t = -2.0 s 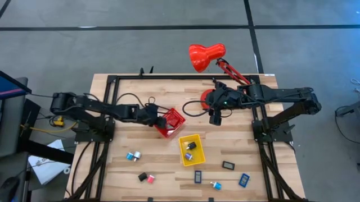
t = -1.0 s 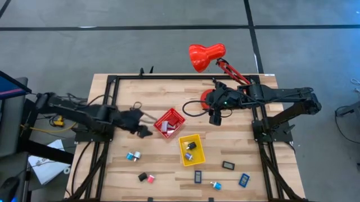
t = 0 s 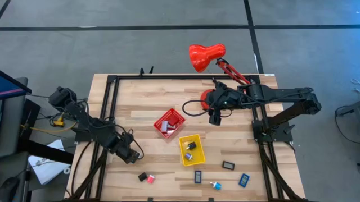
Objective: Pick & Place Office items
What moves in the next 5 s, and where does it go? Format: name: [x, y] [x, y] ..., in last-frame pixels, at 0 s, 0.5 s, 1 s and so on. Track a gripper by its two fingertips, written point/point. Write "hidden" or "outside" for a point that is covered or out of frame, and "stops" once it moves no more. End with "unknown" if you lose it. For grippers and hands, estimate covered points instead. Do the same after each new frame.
robot's left gripper: [123, 153]/[130, 157] [125, 153]/[132, 157] [127, 156]/[132, 159] [134, 155]/[137, 157] [143, 131]/[145, 132] [143, 111]/[143, 114] [149, 124]/[148, 129] [148, 126]/[147, 132] [148, 125]/[147, 130] [148, 122]/[148, 128] [148, 121]/[148, 127]
robot's right gripper: [203, 109]/[205, 100] [203, 109]/[205, 100] [203, 109]/[205, 100] [200, 108]/[202, 99] [190, 105]/[192, 96] [174, 110]/[175, 100] [152, 127]/[153, 117] [141, 133]/[140, 122] [141, 129]/[141, 120] [140, 124]/[141, 119] [140, 122]/[141, 118]

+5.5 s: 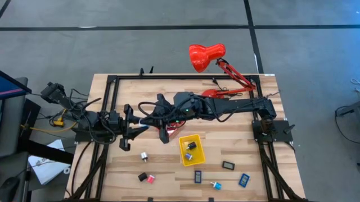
light blue tally counter: [143, 124] [152, 125] [160, 125] hidden hidden hidden hidden [196, 157] stops
robot's left gripper: [148, 120]/[148, 127] [146, 114]/[146, 128] [140, 106]/[139, 121] [140, 107]/[139, 121] [149, 112]/[150, 125] [154, 119]/[155, 131] [154, 119]/[155, 131] [154, 120]/[156, 132] [154, 119]/[156, 131] [155, 122]/[156, 134] [155, 123]/[156, 135]
robot's right gripper: [140, 120]/[140, 120] [141, 120]/[141, 120] [157, 123]/[157, 123] [186, 137]/[186, 137] [193, 151]/[193, 151] [192, 155]/[192, 155] [193, 157]/[193, 152] [213, 170]/[214, 162] [219, 187]/[221, 180] [216, 190]/[219, 182] [214, 187]/[218, 178]

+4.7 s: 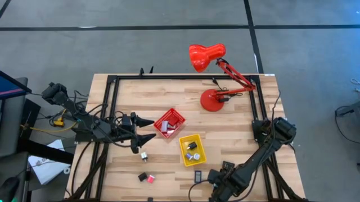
blue tally counter: [217, 186] [217, 186] hidden hidden hidden hidden [190, 150] stops
robot's right gripper: [216, 189]/[219, 179] [214, 189]/[217, 180] [215, 188]/[218, 182] [211, 182]/[212, 177] [193, 156]/[195, 151] [188, 150]/[192, 141] [205, 155]/[207, 143] [225, 169]/[227, 157] [229, 170]/[230, 158] [228, 169]/[229, 158] [227, 167]/[228, 161]

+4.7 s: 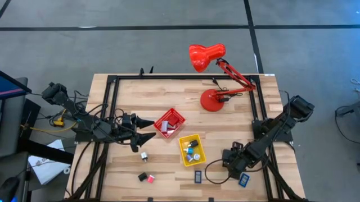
black digital thermometer: [228, 166] hidden hidden hidden [183, 118] [169, 124] [170, 127] [169, 131] stops
robot's right gripper: [228, 168]/[229, 159] [227, 168]/[227, 164] [224, 170]/[225, 165] [205, 152]/[205, 146] [183, 122]/[183, 117] [168, 125]/[169, 121] [170, 126]/[171, 120] [173, 122]/[175, 113] [193, 122]/[198, 114] [219, 148]/[228, 142] [237, 171]/[249, 169]

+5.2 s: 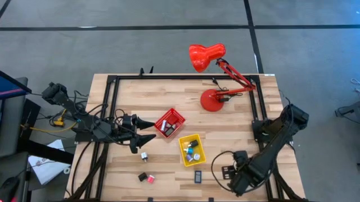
blue digital thermometer: hidden hidden hidden [244, 180] [244, 180] [244, 180] [244, 181] hidden hidden [184, 122] [172, 119]
robot's left gripper: [155, 124]/[156, 135] [155, 124]/[156, 135] [155, 124]/[156, 134] [155, 122]/[156, 132] [155, 122]/[156, 132] [154, 121]/[156, 131] [154, 121]/[156, 130] [154, 121]/[156, 131] [151, 117]/[152, 127] [139, 108]/[138, 119] [138, 105]/[138, 116]
robot's right gripper: [233, 173]/[244, 172] [239, 181]/[247, 174] [255, 180]/[248, 170] [250, 183]/[241, 176] [247, 181]/[239, 174] [248, 183]/[240, 176] [246, 182]/[241, 179] [242, 184]/[237, 179] [204, 161]/[202, 155] [186, 127]/[187, 121] [172, 122]/[173, 117]

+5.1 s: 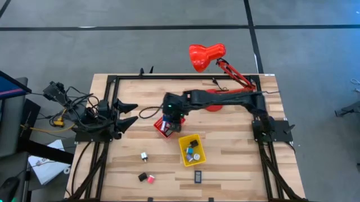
robot's right gripper: [169, 121]/[170, 116] [170, 125]/[171, 120] [172, 128]/[172, 119] [173, 123]/[174, 113] [181, 131]/[186, 121] [188, 164]/[198, 159] [193, 172]/[204, 171] [191, 173]/[202, 173] [193, 176]/[203, 177] [193, 177]/[202, 177] [196, 178]/[201, 177]

